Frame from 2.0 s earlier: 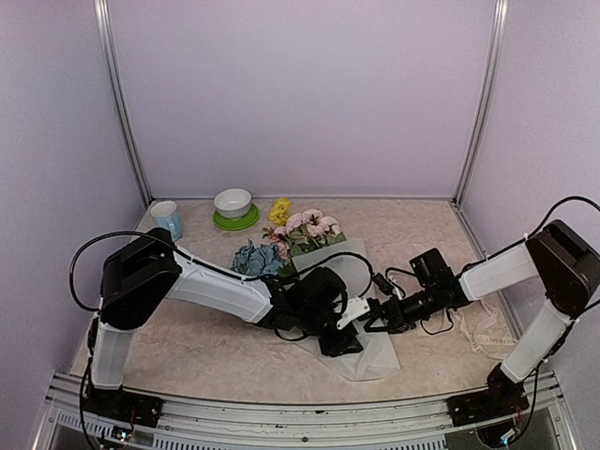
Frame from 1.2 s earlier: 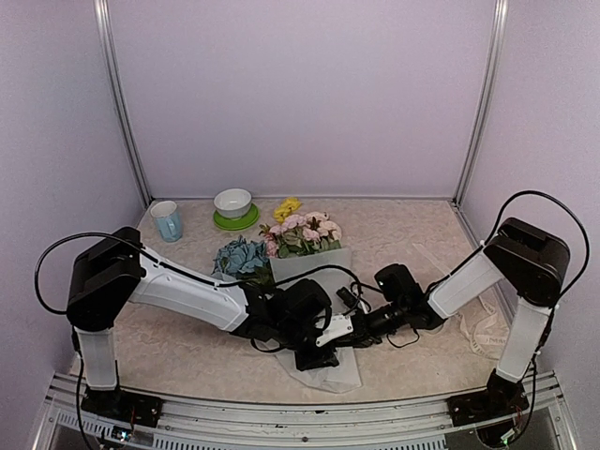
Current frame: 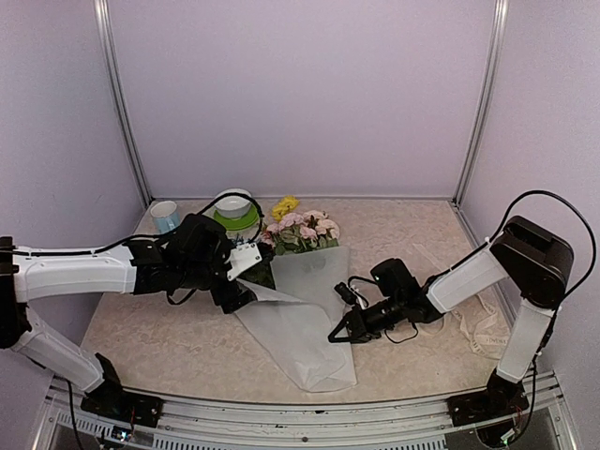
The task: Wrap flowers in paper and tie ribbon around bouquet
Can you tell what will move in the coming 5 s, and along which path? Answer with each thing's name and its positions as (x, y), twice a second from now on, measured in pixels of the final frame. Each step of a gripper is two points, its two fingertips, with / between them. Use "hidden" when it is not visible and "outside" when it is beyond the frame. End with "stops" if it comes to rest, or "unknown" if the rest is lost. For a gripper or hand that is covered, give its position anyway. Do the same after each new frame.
blue flowers: (242, 255) hidden hidden hidden hidden hidden hidden (260, 233) stops
pink flowers: (303, 233) (303, 233) (313, 231) (323, 229) stops
yellow flowers: (285, 207) (285, 207) (301, 204) (317, 202) stops
robot's left gripper: (244, 261)/(258, 298) (273, 269)/(274, 269) (298, 263)/(298, 263) (299, 274)/(300, 275) (301, 277)/(302, 279) (302, 265)/(309, 278) (298, 223)/(322, 259) (302, 324)/(312, 349) (312, 337)/(319, 362) stops
robot's right gripper: (330, 339)/(331, 339) (330, 339)/(332, 340) (328, 343)/(330, 343) (320, 338)/(332, 339) (314, 321)/(325, 322) (315, 319)/(317, 320) (315, 318)/(316, 319) (315, 319)/(316, 319) (331, 296)/(346, 298) (449, 257)/(478, 266) (451, 274)/(470, 280)

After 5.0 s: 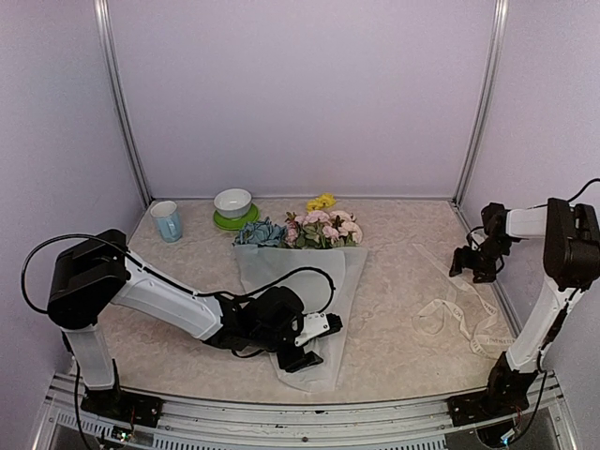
white wrapping paper: (303, 305) (303, 305) (303, 305) (303, 305) (303, 305) (301, 305) (299, 304) (293, 301) (292, 299) (292, 293) (292, 286)
cream printed ribbon: (465, 314) (457, 308) (450, 313) (441, 321) (432, 328) (427, 332) (427, 332) (427, 332) (427, 334) (422, 349) (410, 357)
pink flowers: (322, 230) (322, 230) (322, 230) (322, 230) (322, 230) (322, 230) (321, 230) (317, 226) (317, 226) (314, 222) (313, 219)
robot's left gripper: (313, 339)/(320, 363) (313, 339)/(320, 363) (313, 339)/(320, 363) (313, 339)/(320, 364) (313, 339)/(320, 364) (313, 339)/(321, 364) (312, 336)/(320, 366) (376, 321)/(375, 357) (367, 354)/(365, 374) (334, 391)/(334, 391) (279, 410)/(279, 410)
robot's right gripper: (451, 274)/(474, 281) (440, 257)/(440, 257) (377, 286)/(377, 286) (352, 342)/(363, 341) (336, 313)/(358, 318) (321, 301)/(340, 309) (326, 308)/(327, 309) (318, 297)/(319, 297) (319, 297)/(319, 297) (317, 289)/(317, 289) (315, 284)/(315, 284)

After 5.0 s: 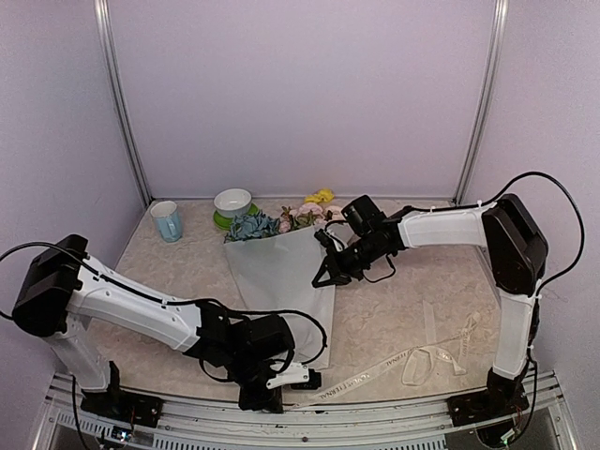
white wrapping paper: (292, 286) (298, 285) (302, 298) (295, 308) (290, 313) (293, 316) stops
cream printed ribbon: (411, 358) (402, 346) (370, 335) (303, 313) (331, 322) (358, 337) (358, 337) (358, 337) (346, 300) (327, 289) (312, 303)
pink flowers: (313, 219) (315, 218) (319, 223) (321, 231) (322, 233) stops
robot's left gripper: (280, 410)/(280, 411) (252, 342)/(252, 342) (214, 286)/(215, 286) (175, 217)/(176, 217) (281, 241)/(281, 241) (311, 303)/(311, 303) (313, 306)/(313, 306) (313, 307)/(314, 307) (313, 308)/(313, 308) (305, 309)/(306, 309) (306, 306)/(306, 306)
robot's right gripper: (315, 284)/(315, 284) (324, 281)/(324, 281) (333, 295)/(334, 295) (325, 310)/(326, 311) (317, 318)/(318, 318) (327, 314)/(339, 314) (394, 325)/(426, 324) (426, 360)/(431, 360) (367, 213)/(367, 213) (273, 201)/(274, 201) (280, 209)/(298, 214)

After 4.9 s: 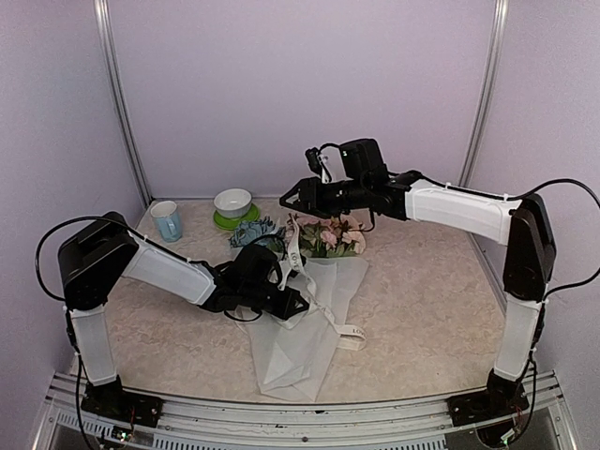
cream printed ribbon: (311, 300) (314, 313) (315, 318) (316, 319) (316, 320) (316, 320) (316, 320) (316, 320) (316, 320) (315, 318) (308, 304)
robot's right gripper: (281, 202)/(293, 207) (310, 250)/(322, 253) (310, 298)/(321, 299) (319, 307)/(328, 307) (312, 306)/(329, 304) (309, 288)/(327, 288) (307, 295)/(307, 295) (310, 288)/(323, 289) (308, 299)/(315, 299) (311, 294)/(311, 294) (276, 230)/(276, 230)

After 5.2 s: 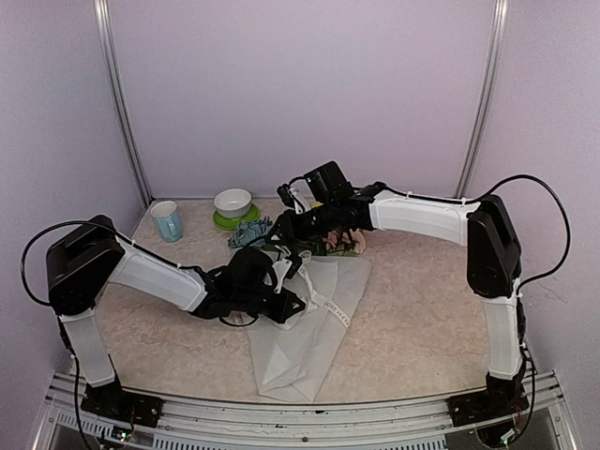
cream printed ribbon: (306, 300) (303, 301) (301, 302) (298, 303) (297, 294) (296, 284) (295, 274) (297, 285) (298, 296) (296, 301) (298, 301)
robot's left gripper: (303, 306)/(303, 306) (303, 305)/(303, 306) (301, 305)/(302, 305) (303, 281)/(303, 281) (312, 223)/(312, 223) (327, 211)/(327, 211) (326, 179)/(326, 180) (323, 159)/(324, 159) (324, 215)/(325, 215) (310, 222)/(310, 223) (311, 225)/(311, 225)
robot's right gripper: (268, 240)/(277, 241) (297, 231)/(314, 232) (305, 291)/(315, 291) (308, 301)/(308, 301) (303, 304)/(303, 304) (301, 308)/(305, 308) (300, 310)/(308, 310) (297, 312)/(307, 312) (294, 305)/(306, 305) (301, 287)/(320, 287) (310, 258)/(333, 250)

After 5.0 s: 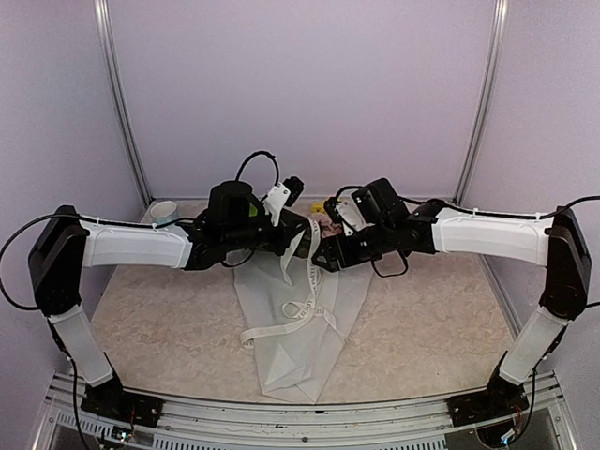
cream printed ribbon: (297, 301) (300, 302) (302, 304) (304, 305) (302, 302) (294, 296) (294, 308) (294, 312) (296, 317) stops
robot's left gripper: (309, 223)/(309, 223) (312, 224)/(316, 229) (291, 242)/(300, 252) (280, 308)/(288, 316) (284, 297)/(284, 298) (279, 258)/(279, 259) (271, 260)/(272, 261) (225, 267)/(250, 280) (228, 247)/(249, 260) (315, 300)/(321, 333) (315, 319)/(316, 348)
robot's right gripper: (312, 261)/(336, 255) (318, 246)/(319, 246) (330, 252)/(331, 252) (331, 252)/(331, 252) (330, 252)/(330, 252) (311, 279)/(311, 279) (313, 318)/(320, 315) (316, 307)/(317, 307) (315, 302)/(322, 301) (326, 304)/(334, 303) (329, 312)/(337, 310)

